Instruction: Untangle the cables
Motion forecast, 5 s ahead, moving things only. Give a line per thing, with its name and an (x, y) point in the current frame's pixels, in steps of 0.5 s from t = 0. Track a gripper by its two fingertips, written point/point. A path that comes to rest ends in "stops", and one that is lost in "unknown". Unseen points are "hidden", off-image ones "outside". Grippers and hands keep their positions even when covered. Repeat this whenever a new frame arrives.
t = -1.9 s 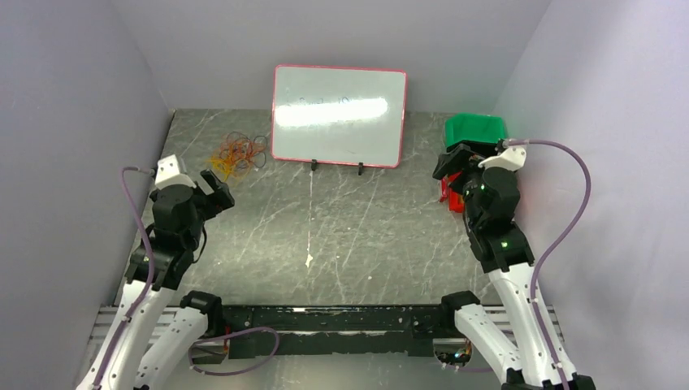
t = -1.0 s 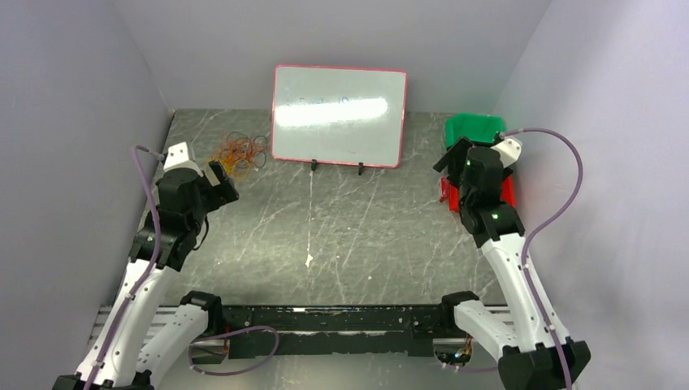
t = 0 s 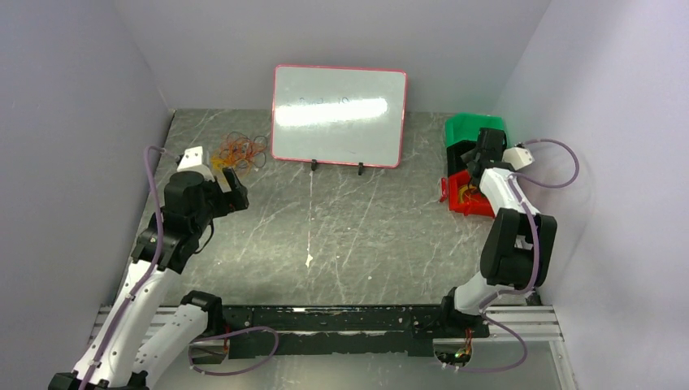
green, black and red joined bins: (477, 164) (477, 164) (475, 160) (465, 158) (479, 149) (481, 147) (444, 154) (378, 180) (358, 202) (349, 202) (350, 200)
coiled yellow cable: (475, 195) (475, 195) (476, 192) (483, 189) (492, 186) (497, 187) (475, 187) (423, 196) (398, 208) (389, 206) (389, 202)
robot's right gripper: (473, 163)/(485, 187) (471, 160)/(481, 181) (470, 165)/(477, 178) (475, 166)/(479, 174) (483, 166)/(486, 173) (491, 156)/(495, 164) (461, 156)/(467, 161) (398, 182)/(406, 183) (373, 208)/(380, 208) (367, 202)/(374, 202) (363, 192)/(386, 192)

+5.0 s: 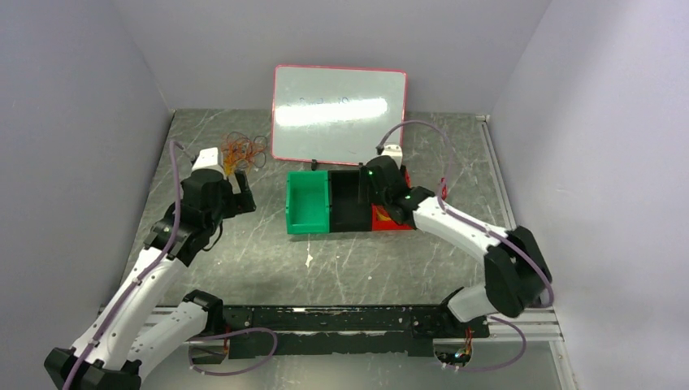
tangle of orange and yellow cables: (237, 156) (237, 156) (237, 156) (236, 162) (235, 172) (235, 189) (240, 215) (244, 218) stops
thin dark purple cable: (249, 151) (249, 151) (249, 151) (248, 153) (247, 160) (246, 174) (249, 191) stops
robot's left gripper: (217, 199)/(251, 193) (203, 160)/(235, 153) (215, 128)/(242, 125) (227, 138)/(250, 136) (228, 152)/(245, 151) (233, 175)/(244, 174) (252, 207)/(264, 205) (239, 205)/(260, 201) (229, 192)/(253, 186) (230, 178)/(247, 169) (244, 173)/(256, 163)
robot's right gripper: (364, 190)/(387, 190) (369, 207)/(392, 207) (373, 217)/(395, 217) (373, 221)/(396, 220) (375, 223)/(398, 222) (373, 223)/(396, 222) (372, 223)/(395, 222) (374, 220)/(397, 218) (376, 198)/(400, 199) (377, 201)/(401, 202) (377, 205)/(402, 207)

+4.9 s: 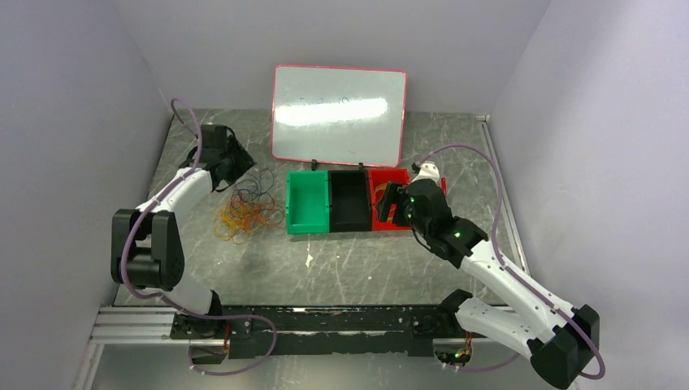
robot's left gripper: (243, 172)/(256, 162) (243, 169)/(258, 157) (230, 155)/(247, 140) (239, 155)/(253, 143) (245, 173)/(257, 160) (245, 176)/(256, 162) (245, 178)/(256, 164) (250, 172)/(254, 167) (245, 153)/(245, 153) (245, 149)/(245, 148) (247, 145)/(247, 145)
robot's right gripper: (377, 205)/(402, 206) (377, 206)/(402, 208) (379, 208)/(403, 210) (380, 211)/(404, 213) (380, 212)/(404, 214) (381, 214)/(405, 216) (381, 217)/(405, 219) (382, 217)/(406, 219) (382, 216)/(406, 218) (377, 196)/(402, 196) (321, 193)/(342, 179)

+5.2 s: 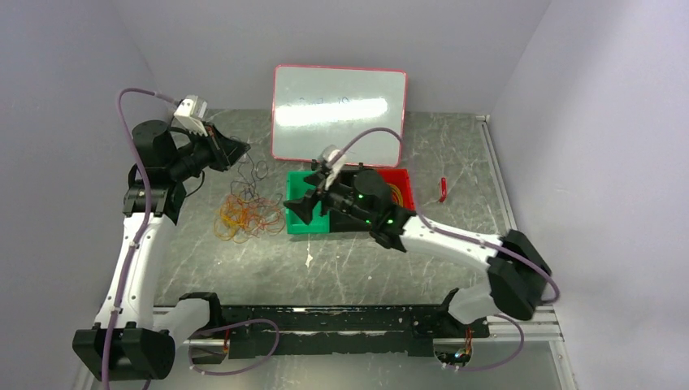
thin dark purple cable: (249, 182) (251, 181) (253, 179) (252, 178) (243, 162) (238, 137) (229, 109) (219, 82) (200, 76) (200, 87) (192, 103)
robot's left gripper: (249, 145)/(249, 145) (250, 146)/(251, 147) (252, 148)/(252, 148) (249, 141)/(249, 141) (239, 107)/(239, 107) (224, 66)/(225, 66) (199, 12)/(199, 12) outside outside outside (154, 21)/(154, 21)
robot's right gripper: (284, 202)/(302, 179) (252, 197)/(266, 167) (237, 177)/(253, 150) (236, 166)/(243, 152) (235, 160)/(240, 153) (237, 179)/(242, 172) (239, 190)/(243, 185) (236, 194)/(242, 188) (234, 200)/(243, 188) (232, 196)/(248, 175) (237, 189)/(256, 162)

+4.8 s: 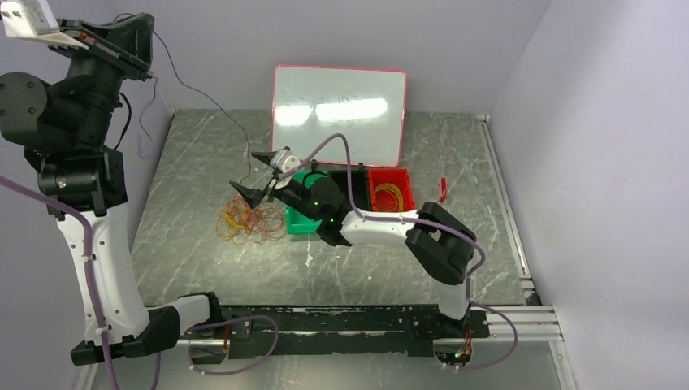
thin dark purple cable: (188, 99) (199, 112) (191, 116) (158, 108) (182, 108) (203, 120) (216, 118) (224, 118) (226, 125) (230, 129) (230, 129)
robot's left gripper: (149, 14)/(150, 14) (147, 29)/(147, 29) (137, 51)/(137, 50) (129, 60)/(129, 59) (168, 46)/(169, 46) (195, 45)/(195, 45) (205, 48)/(205, 48) (218, 60)/(218, 61) (224, 74)/(224, 74) (225, 80)/(226, 80) (226, 81)/(226, 82)
robot's right gripper: (230, 181)/(250, 154) (265, 208)/(284, 178) (321, 201)/(347, 173) (372, 199)/(405, 177) (346, 208)/(375, 181) (292, 180)/(319, 144) (230, 163)/(252, 129) (237, 143)/(257, 110) (233, 145)/(250, 110) (224, 141)/(238, 110) (228, 134)/(237, 110)

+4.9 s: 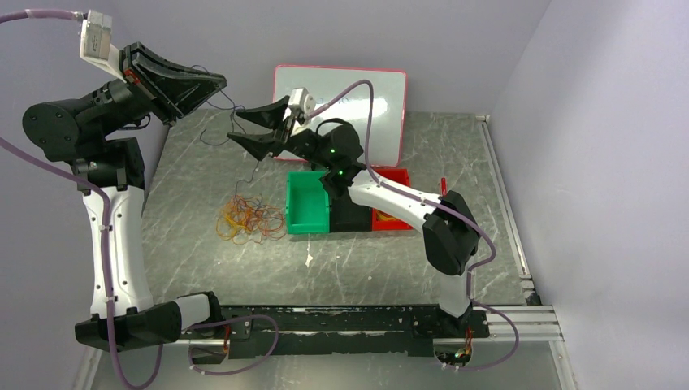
thin dark purple cable: (230, 129) (230, 129) (232, 131) (234, 132) (248, 121) (271, 105) (334, 104) (341, 112) (338, 122) (323, 144) (307, 165)
robot's left gripper: (226, 81)/(226, 81) (226, 83)/(226, 83) (227, 84)/(227, 84) (227, 85)/(228, 85) (228, 88)/(228, 89) (227, 95)/(236, 112) (228, 131)/(242, 138) (230, 167)/(244, 168) (231, 179)/(245, 179) (225, 188)/(240, 186) (223, 189)/(238, 188)
robot's right gripper: (228, 132)/(236, 112) (229, 131)/(240, 106) (232, 126)/(244, 100) (235, 119)/(241, 106) (246, 112)/(246, 112) (282, 79)/(282, 79) (346, 87)/(347, 87) (359, 100)/(359, 100) (347, 105)/(347, 105) (317, 100)/(317, 100) (311, 149)/(312, 149)

